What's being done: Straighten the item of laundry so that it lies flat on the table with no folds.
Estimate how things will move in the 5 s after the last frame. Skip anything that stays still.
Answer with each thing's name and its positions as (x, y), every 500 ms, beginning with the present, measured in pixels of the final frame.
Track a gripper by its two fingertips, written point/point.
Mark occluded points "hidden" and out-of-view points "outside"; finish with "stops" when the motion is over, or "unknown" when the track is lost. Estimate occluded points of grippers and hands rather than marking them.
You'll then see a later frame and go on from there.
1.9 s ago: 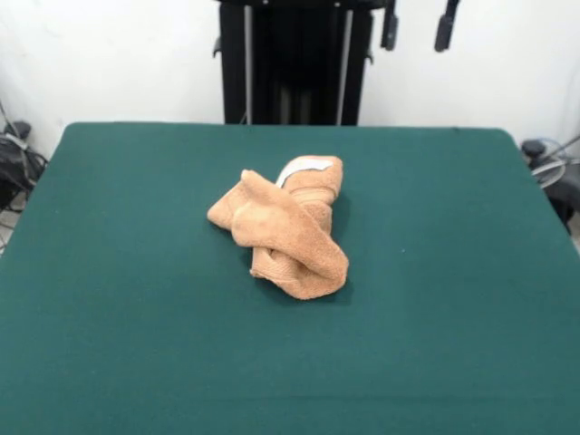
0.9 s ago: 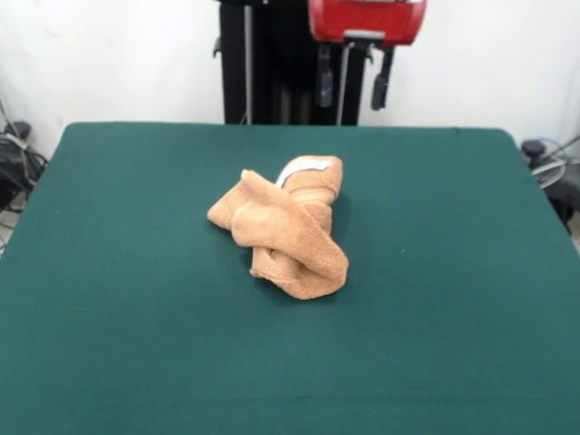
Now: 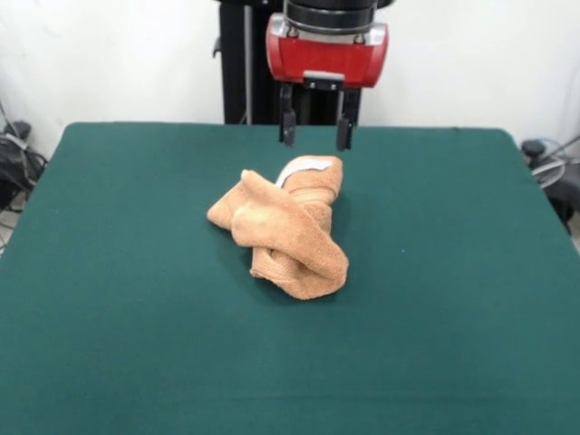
red robot gripper with black fingers: (287, 144)/(343, 150) (286, 167)/(343, 173) (291, 184)/(346, 189) (281, 197)/(336, 203) (282, 200)/(335, 206) (289, 202)/(343, 206) (280, 204)/(333, 210) (259, 206)/(311, 213) (258, 216)/(308, 222) (260, 215)/(309, 221) (269, 195)/(318, 200)

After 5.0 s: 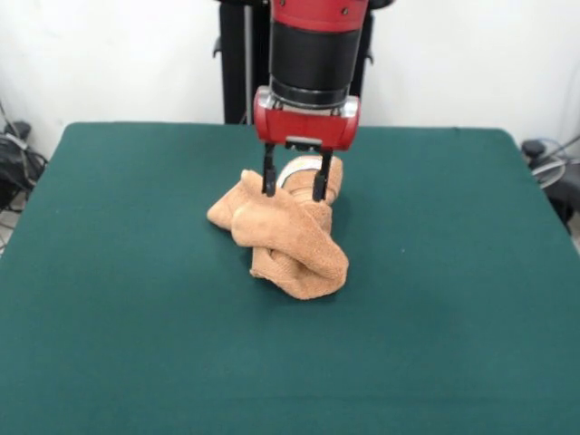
red robot gripper with black fingers: (269, 195)/(318, 200) (278, 191)/(327, 196) (274, 202)/(323, 207) (274, 197)/(321, 201) (280, 187)/(325, 189) (280, 179)/(324, 181) (278, 178)/(324, 179) (295, 185)/(341, 184) (319, 193)/(365, 189) (331, 197)/(376, 191) (292, 198)/(338, 192)

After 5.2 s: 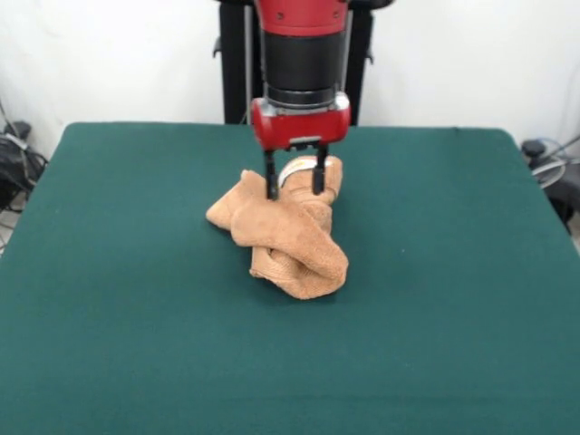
orange towel: (288, 227) (288, 227) (289, 230) (291, 232) (293, 233) (294, 234) (296, 237) (299, 244) (306, 251) (318, 258) (329, 265)
red robot gripper with black fingers: (272, 198)/(318, 193) (255, 204)/(299, 197) (261, 217)/(302, 203) (264, 224)/(304, 207) (271, 223)/(297, 206) (276, 221)/(292, 206) (276, 221)/(294, 205) (277, 222)/(296, 205) (284, 222)/(303, 205) (297, 221)/(316, 204) (307, 219)/(328, 203)

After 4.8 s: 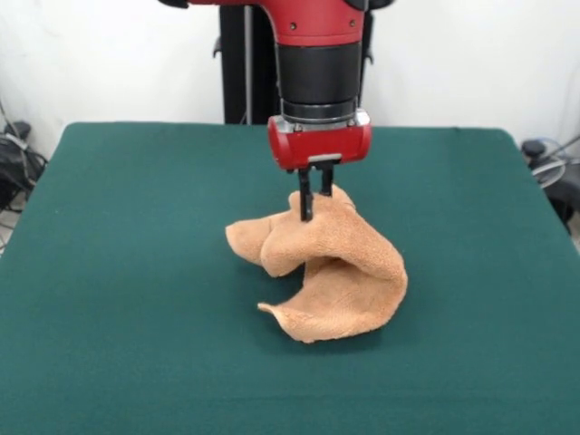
orange towel: (327, 263) (332, 268) (323, 266) (312, 263) (309, 261) (323, 272) (342, 295) (346, 302) stops
red robot gripper with black fingers: (306, 220)/(326, 204) (309, 216)/(330, 201) (291, 211)/(313, 198) (274, 206)/(297, 195) (274, 195)/(302, 186) (281, 185)/(328, 181) (295, 174)/(351, 171) (299, 171)/(356, 169) (293, 178)/(347, 177) (300, 189)/(353, 188) (304, 204)/(355, 203)

